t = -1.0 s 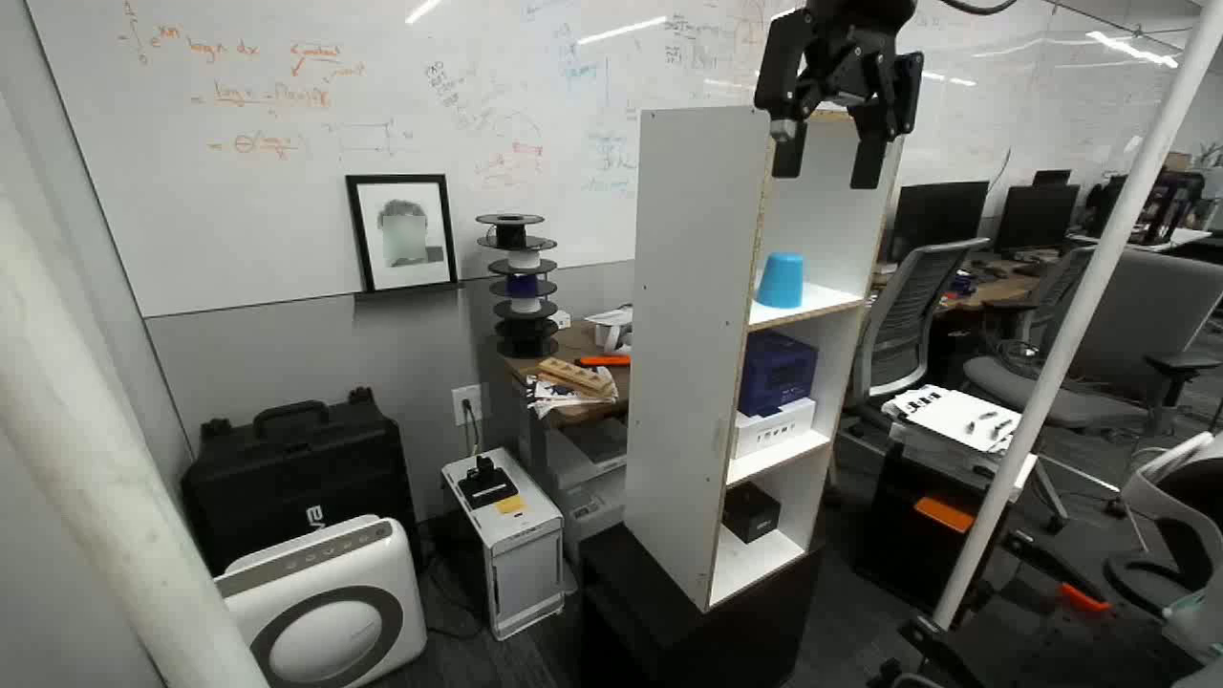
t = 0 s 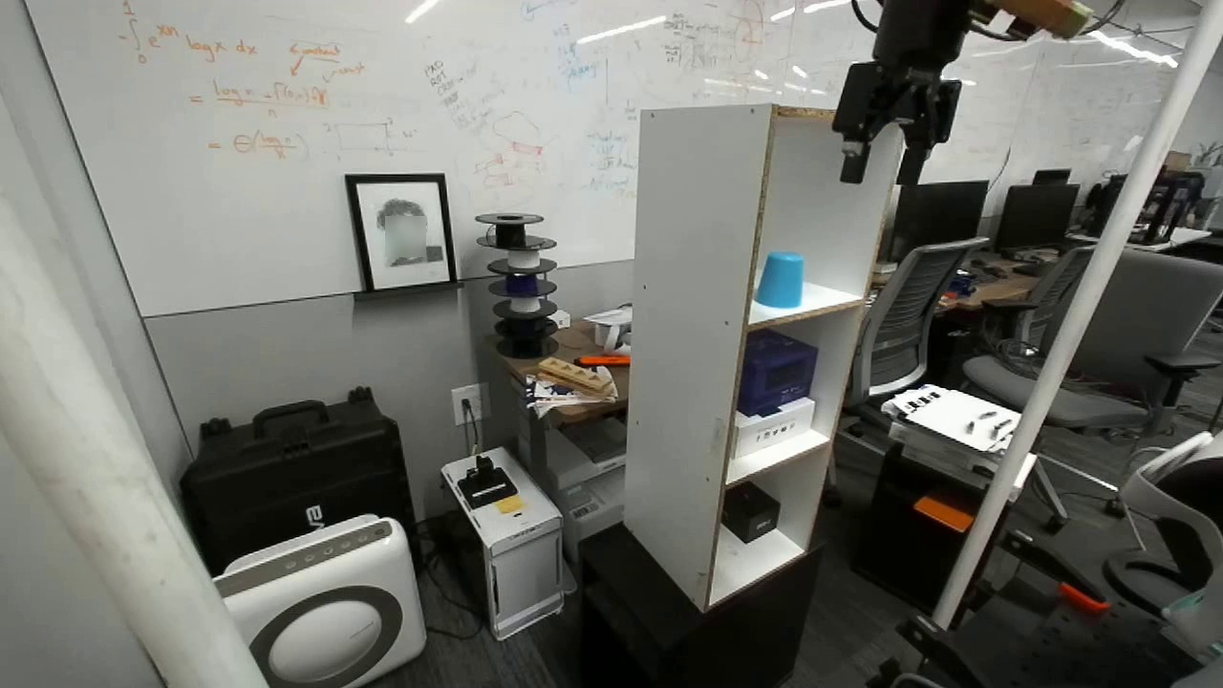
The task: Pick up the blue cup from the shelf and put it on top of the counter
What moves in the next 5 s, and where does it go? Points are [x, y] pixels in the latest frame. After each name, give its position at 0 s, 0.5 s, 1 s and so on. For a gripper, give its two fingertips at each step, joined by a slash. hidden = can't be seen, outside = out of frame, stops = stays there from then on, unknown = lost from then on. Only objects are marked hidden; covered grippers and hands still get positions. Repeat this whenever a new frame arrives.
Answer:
blue cup: [780, 281] [780, 281] [780, 281] [780, 281] [780, 281] [797, 259] [816, 234] [862, 141] [849, 89] [800, 70] [782, 75]
gripper: [905, 186]/[854, 185] [890, 228]/[849, 234] [856, 258]/[815, 265] [837, 264]/[795, 268] [808, 269]/[767, 270] [793, 271]/[762, 272] [821, 244]/[787, 243] [883, 146]/[843, 139] [852, 15]/outside [795, 41]/[755, 30] [814, 62]/[765, 55]

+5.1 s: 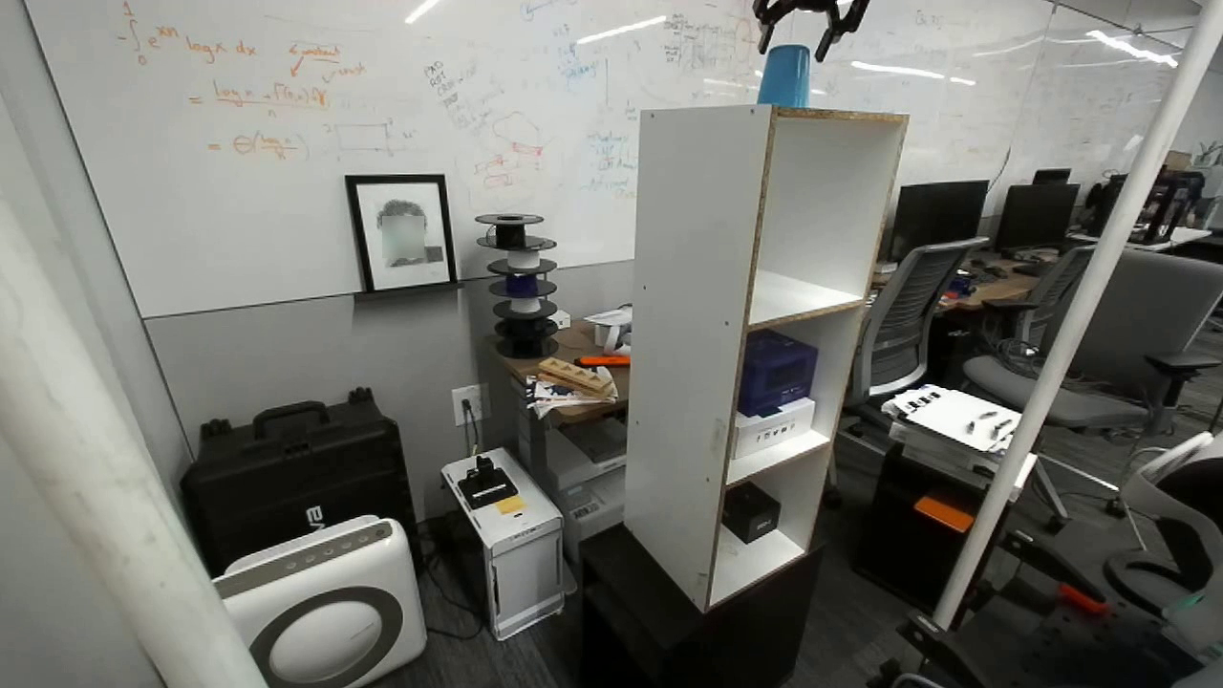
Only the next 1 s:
gripper: [817, 59]/[765, 53] [811, 32]/[752, 18] [895, 22]/[824, 7]

